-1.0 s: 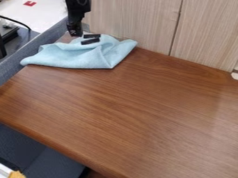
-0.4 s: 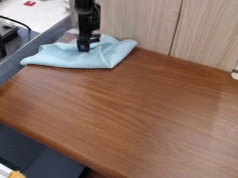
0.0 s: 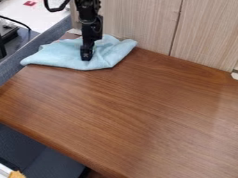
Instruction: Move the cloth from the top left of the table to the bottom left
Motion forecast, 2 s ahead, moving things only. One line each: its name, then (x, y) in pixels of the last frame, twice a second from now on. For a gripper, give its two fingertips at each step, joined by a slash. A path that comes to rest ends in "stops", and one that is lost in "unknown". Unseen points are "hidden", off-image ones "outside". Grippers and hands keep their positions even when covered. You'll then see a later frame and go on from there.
light blue cloth: (84, 54) (84, 60) (86, 85) (86, 90) (86, 90)
black robot gripper: (85, 61)/(88, 59) (86, 68)/(90, 67) (87, 93)/(91, 91) (78, 106)/(83, 105) (76, 94)/(82, 94)

